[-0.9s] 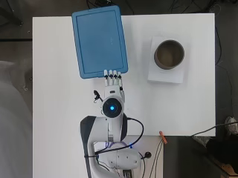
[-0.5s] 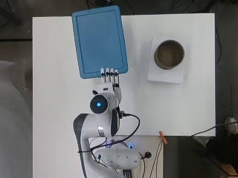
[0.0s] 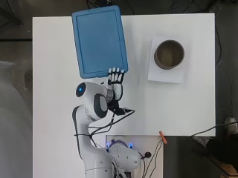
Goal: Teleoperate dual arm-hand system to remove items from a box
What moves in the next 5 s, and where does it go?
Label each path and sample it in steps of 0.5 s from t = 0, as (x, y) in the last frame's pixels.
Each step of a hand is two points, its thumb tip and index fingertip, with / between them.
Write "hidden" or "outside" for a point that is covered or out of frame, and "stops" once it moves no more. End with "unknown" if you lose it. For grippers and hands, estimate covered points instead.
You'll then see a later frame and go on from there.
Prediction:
blue plastic lid: (100, 42) (100, 42) (100, 42) (100, 42) (100, 36) (90, 26) (66, 30) (43, 52) (29, 66) stops
five-fingered robot hand: (109, 81)/(110, 69) (113, 77)/(114, 63) (106, 72)/(106, 59) (107, 71)/(105, 62) (106, 61)/(104, 53) (93, 43)/(90, 37) (79, 34)/(75, 28) (88, 40)/(85, 31) (94, 45)/(92, 36) (94, 46)/(95, 36) (92, 52)/(94, 43)

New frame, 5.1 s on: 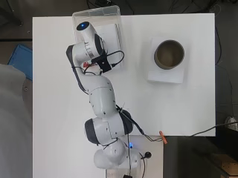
red snack packet: (90, 62) hidden (93, 61) hidden hidden hidden (113, 50) (142, 57) (171, 60) (173, 52) hidden
five-fingered robot hand: (91, 54)/(93, 46) (93, 51)/(96, 39) (88, 52)/(85, 40) (91, 57)/(92, 45) (92, 58)/(93, 48) (93, 60)/(94, 54) (112, 55)/(114, 49) (145, 60)/(147, 54) (173, 63)/(175, 57) (174, 54)/(176, 48) (170, 49)/(174, 38)

